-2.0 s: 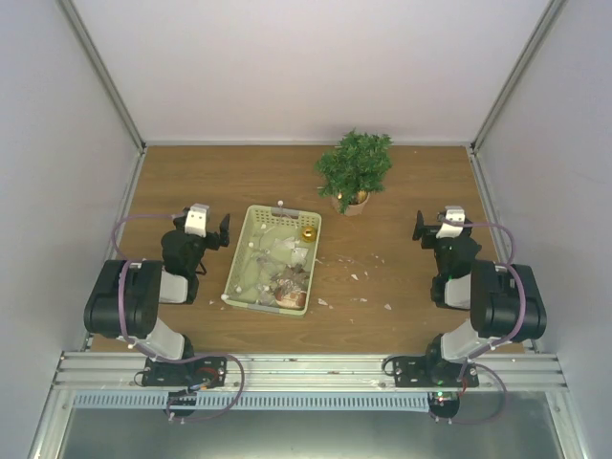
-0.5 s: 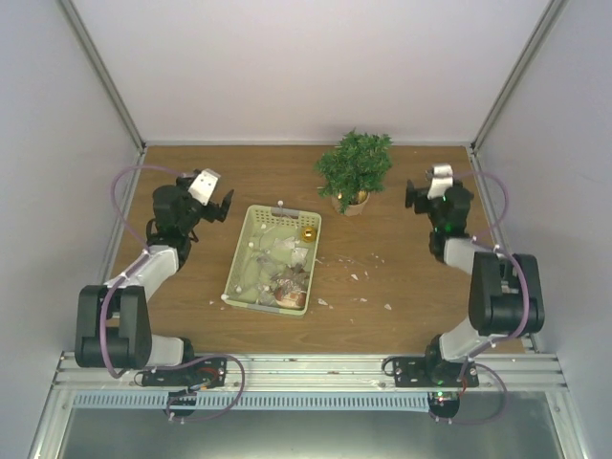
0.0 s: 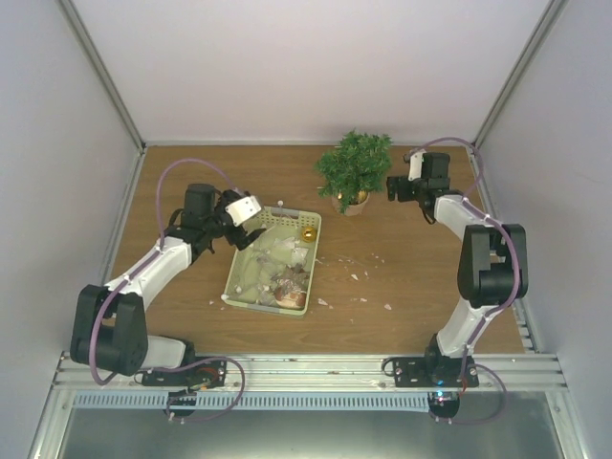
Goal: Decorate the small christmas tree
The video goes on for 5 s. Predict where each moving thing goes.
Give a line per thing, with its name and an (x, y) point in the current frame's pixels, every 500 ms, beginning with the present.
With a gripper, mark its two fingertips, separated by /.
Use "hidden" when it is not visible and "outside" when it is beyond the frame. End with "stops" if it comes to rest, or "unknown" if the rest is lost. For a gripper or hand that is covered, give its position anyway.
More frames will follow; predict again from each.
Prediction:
light green plastic basket: (273, 259) (273, 259) (257, 255) (245, 225) (236, 201) stops
string of white ball lights: (262, 254) (262, 254) (248, 249) (235, 219) (226, 195) stops
robot's left gripper: (245, 200)/(263, 230) (247, 210)/(263, 240) (235, 195)/(254, 221) (215, 163)/(239, 183) (205, 144)/(230, 161) (205, 131)/(233, 148) (268, 126)/(293, 148) (289, 147)/(312, 167) (295, 155)/(319, 173) (298, 171)/(321, 187) (303, 180)/(325, 194)
robot's right gripper: (388, 183)/(420, 179) (396, 185)/(429, 185) (394, 189)/(427, 189) (398, 193)/(430, 195) (398, 194)/(428, 198) (396, 198)/(426, 203) (399, 194)/(427, 201) (394, 183)/(420, 192) (384, 180)/(409, 187) (375, 183)/(400, 190) (368, 190)/(393, 195)

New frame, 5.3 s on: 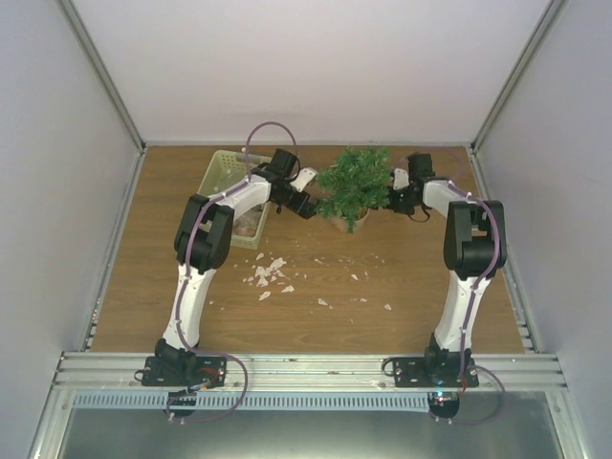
small potted christmas tree: (353, 187) (346, 207) (340, 221) (333, 231) (329, 233) stops
robot's left gripper: (299, 199)/(320, 212) (294, 211)/(314, 225) (291, 221)/(310, 234) (287, 223)/(306, 237) (279, 209)/(301, 225) (275, 183)/(298, 199) (268, 147)/(294, 163) (222, 119)/(253, 131) (208, 138)/(237, 157) (215, 157)/(240, 175) (221, 165)/(231, 172)
robot's right gripper: (365, 203)/(391, 207) (356, 219)/(382, 221) (350, 232)/(376, 232) (347, 242)/(373, 241) (367, 231)/(397, 232) (381, 217)/(411, 221) (383, 212)/(415, 215) (403, 158)/(438, 161) (395, 151)/(429, 152) (395, 148)/(429, 147) (391, 156)/(425, 155)

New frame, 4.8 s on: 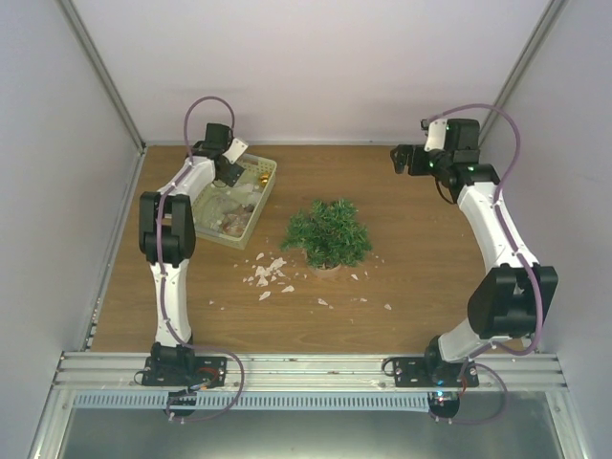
string of white ball lights: (220, 190) (219, 183) (221, 173) (228, 148) (228, 122) (235, 109) (229, 106) (229, 107) (230, 108) (237, 111) (271, 108)
robot's left gripper: (216, 161)/(235, 175) (226, 166)/(226, 166) (219, 119)/(219, 120) (211, 90)/(212, 91) (208, 50)/(208, 51) (203, 30)/(204, 30) (199, 20)/(199, 20) (196, 15)/(197, 16) (195, 14)/(196, 14) (199, 32)/(200, 32) (227, 57)/(228, 58)
robot's right gripper: (392, 154)/(426, 153) (390, 157)/(424, 156) (392, 153)/(427, 152) (385, 136)/(417, 130) (340, 130)/(361, 109) (296, 159)/(307, 133) (254, 164)/(265, 138) (239, 173)/(250, 150) (241, 162)/(242, 160) (254, 136)/(255, 135) (321, 86)/(322, 85)

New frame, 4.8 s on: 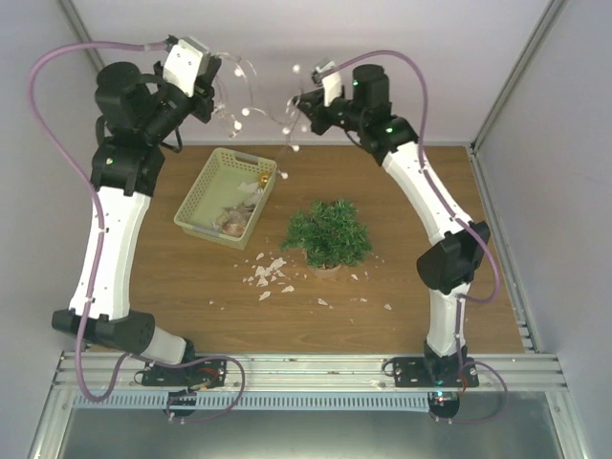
light green plastic basket: (227, 198) (227, 198) (227, 198) (227, 198) (227, 198) (223, 197) (203, 197) stops
string of white ball lights: (260, 113) (287, 100) (322, 121) (332, 154) (335, 170) (327, 175) (317, 173) (317, 171) (318, 173) (318, 189) (322, 199)
robot's left gripper: (218, 60)/(218, 60) (232, 39)/(233, 39) (284, 97)/(284, 98) (302, 140)/(302, 140) (299, 176)/(299, 176) (279, 177)/(279, 177) (254, 174)/(254, 174) (267, 162)/(267, 163) (268, 172)/(268, 173) (269, 210)/(269, 211) (275, 240)/(276, 241)
robot's right gripper: (295, 101)/(296, 100) (332, 60)/(333, 59) (365, 67)/(366, 67) (362, 113)/(363, 113) (360, 124)/(361, 124) (350, 144)/(350, 143) (344, 143)/(345, 142) (345, 143)/(346, 143) (356, 135)/(357, 135) (356, 149)/(357, 148) (361, 148)/(362, 148)

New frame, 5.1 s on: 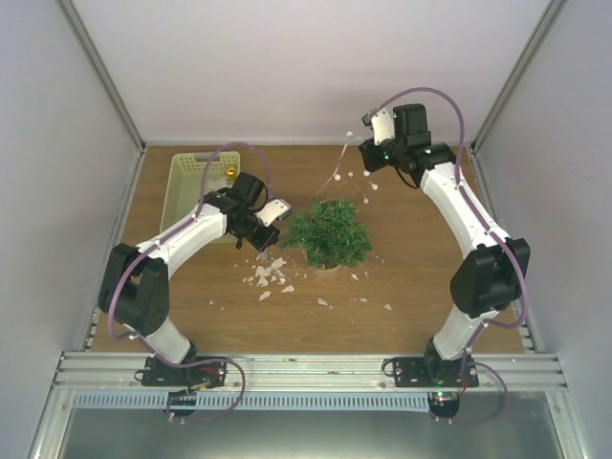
string of white ball lights: (322, 200) (326, 201) (330, 199) (334, 198) (334, 195) (337, 198) (341, 201) (346, 205) (352, 211) (354, 224) (352, 234)
robot's left gripper: (276, 241)/(276, 241) (285, 249)/(285, 249) (287, 241)/(288, 242) (286, 236)/(290, 240) (270, 232)/(275, 237) (260, 231)/(276, 243) (261, 229)/(279, 243) (260, 231)/(278, 245) (260, 230)/(278, 244) (264, 214)/(283, 229) (258, 183)/(281, 203)
robot's right gripper: (361, 148)/(362, 148) (365, 151)/(366, 151) (372, 149)/(373, 149) (377, 139)/(378, 138) (376, 128)/(377, 127) (382, 135)/(384, 135) (393, 146)/(394, 145) (402, 156)/(403, 156) (407, 178)/(409, 178) (408, 202)/(409, 202) (401, 222)/(402, 222)

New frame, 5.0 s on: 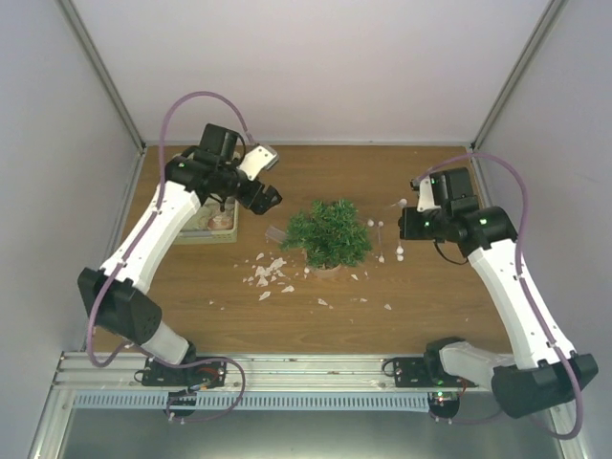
string of white ball lights: (352, 234) (353, 245) (354, 252) (353, 255) (351, 259) stops
robot's left gripper: (259, 180)/(281, 200) (305, 212)/(315, 247) (354, 268)/(350, 309) (369, 297)/(364, 335) (363, 301)/(359, 338) (361, 295)/(359, 332) (362, 290)/(361, 327) (365, 287)/(365, 324) (367, 284)/(367, 322) (367, 286)/(369, 323) (373, 300)/(370, 332)
robot's right gripper: (401, 223)/(402, 223) (399, 238)/(400, 238) (399, 257)/(400, 257) (392, 261)/(394, 261) (386, 266)/(387, 266) (384, 269)/(385, 269) stops

